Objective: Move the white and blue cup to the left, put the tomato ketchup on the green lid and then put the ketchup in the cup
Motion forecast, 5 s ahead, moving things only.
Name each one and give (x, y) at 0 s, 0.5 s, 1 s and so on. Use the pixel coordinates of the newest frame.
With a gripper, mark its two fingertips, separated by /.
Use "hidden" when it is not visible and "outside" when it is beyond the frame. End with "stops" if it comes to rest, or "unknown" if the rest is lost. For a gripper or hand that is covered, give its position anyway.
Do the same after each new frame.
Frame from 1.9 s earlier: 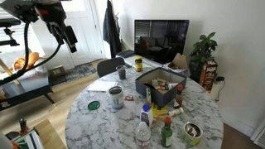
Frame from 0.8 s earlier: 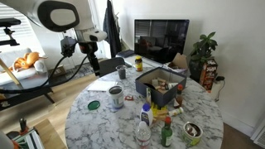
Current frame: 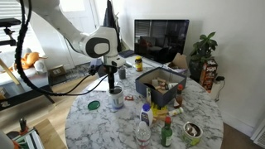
white and blue cup: (116, 98) (116, 98) (116, 98) (115, 95) (109, 90) (104, 87) stops
gripper: (113, 93)/(112, 85) (116, 98)/(114, 90) (116, 100)/(115, 96) (115, 97)/(115, 96) (109, 89)/(109, 88) (104, 86)/(103, 86) (105, 89)/(104, 87) (108, 87)/(104, 82) (119, 80)/(117, 73) (120, 90)/(121, 83) (120, 94)/(121, 87)

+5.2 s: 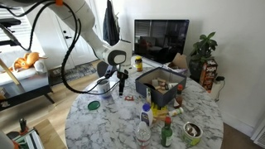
red ketchup packet: (129, 99) (129, 99) (129, 99) (129, 99) (129, 98) (115, 98) (104, 99) (95, 100) (86, 102) (86, 106) (90, 106)
gripper: (122, 96)/(122, 89) (128, 100)/(128, 93) (131, 100)/(132, 94) (133, 99)/(133, 97) (133, 98)/(133, 98) (121, 97)/(121, 97) (102, 100)/(102, 100) (92, 100)/(92, 100) (91, 101)/(91, 101) (90, 105)/(90, 105) (94, 106)/(94, 105)

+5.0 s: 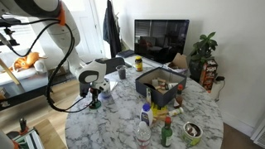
red ketchup packet: (90, 106) (94, 105) (99, 107) (103, 108) (107, 109) stops
green lid: (95, 105) (98, 105) (102, 106) (107, 108) (111, 109) stops
gripper: (94, 106)/(94, 105) (96, 106)/(96, 106) (101, 107)/(101, 107) (107, 109)/(107, 108) (110, 109)/(110, 109) (112, 108)/(112, 107) (113, 108)/(113, 107) (112, 110)/(113, 104) (113, 113)/(115, 104) (110, 112)/(116, 103) (111, 110)/(117, 104)

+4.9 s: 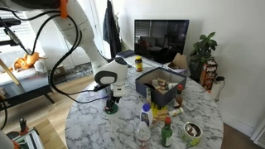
red ketchup packet: (108, 109) (108, 109) (108, 109) (108, 110) (112, 113) (110, 109) (108, 104) (106, 99) (106, 92) (105, 83) (101, 76)
green lid: (111, 109) (111, 109) (111, 109) (111, 109) (113, 111) (110, 107) (108, 103) (107, 98) (106, 91) (105, 82) (101, 74)
gripper: (110, 110)/(117, 103) (113, 110)/(117, 107) (114, 110)/(119, 106) (114, 110)/(119, 106) (117, 108)/(118, 108) (117, 107)/(117, 107) (114, 102)/(114, 102) (109, 91)/(109, 91) (109, 89)/(109, 89) (109, 78)/(109, 78) (104, 71)/(104, 71)

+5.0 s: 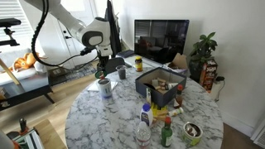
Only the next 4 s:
green lid: (101, 74) (100, 72) (102, 72) (104, 72) (111, 73) (119, 84) (119, 98) (120, 102) (120, 105)
gripper: (104, 71)/(104, 71) (103, 69)/(103, 69) (105, 68)/(106, 68) (106, 67)/(106, 67) (113, 69)/(113, 68) (121, 82)/(121, 82) (122, 94)/(122, 93) (122, 100)/(122, 99) (122, 92)/(125, 86)

